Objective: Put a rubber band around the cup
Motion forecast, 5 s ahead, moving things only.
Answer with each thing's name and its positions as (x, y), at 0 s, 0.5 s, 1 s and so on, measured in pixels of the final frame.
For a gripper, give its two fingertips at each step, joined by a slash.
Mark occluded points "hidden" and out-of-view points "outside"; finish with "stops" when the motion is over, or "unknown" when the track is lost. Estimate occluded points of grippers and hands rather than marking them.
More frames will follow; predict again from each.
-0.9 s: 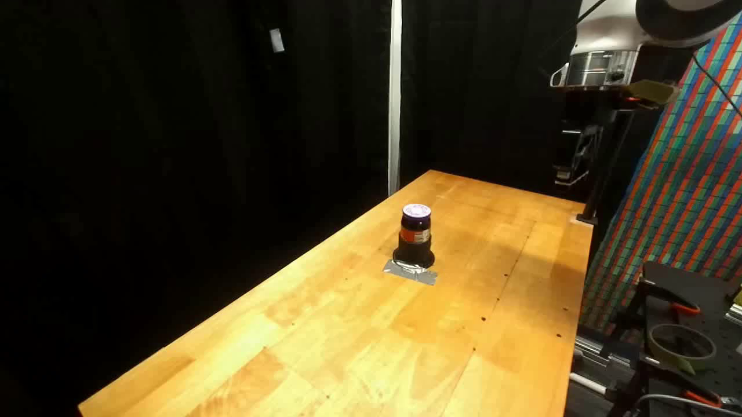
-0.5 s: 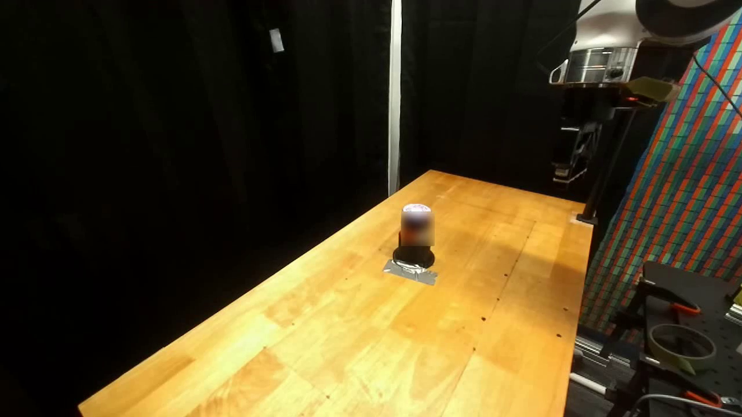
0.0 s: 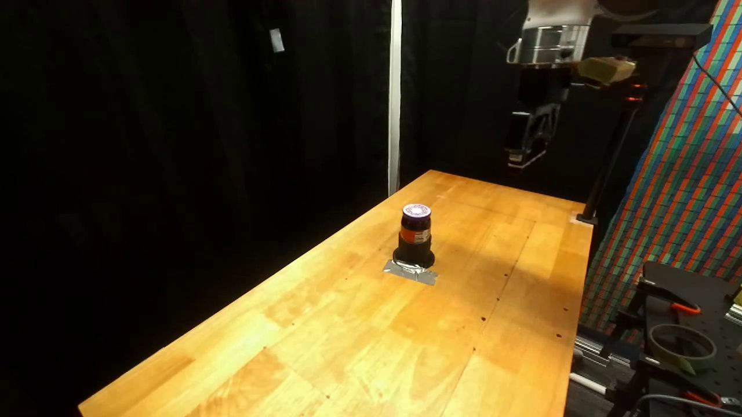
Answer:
thin rubber band: (525, 161) (446, 162) (403, 183) (402, 203) (409, 213) (414, 213) (419, 212) (424, 210) (425, 218) (424, 227) (422, 228)
gripper: (536, 162)/(517, 173) (460, 159)/(434, 174) (415, 177)/(388, 192) (415, 200)/(390, 215) (420, 210)/(398, 226) (428, 212)/(408, 225) (434, 213)/(414, 224) (441, 212)/(422, 219) (447, 222)/(429, 230) (443, 235)/(428, 244) (441, 238)/(436, 241)

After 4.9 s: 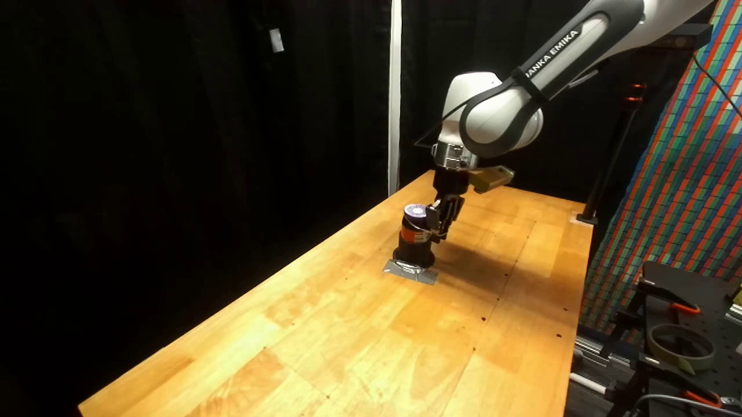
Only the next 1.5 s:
gripper: (442, 238)/(436, 242) (433, 235)/(431, 236) (442, 226)/(440, 226) (450, 220)/(448, 220)

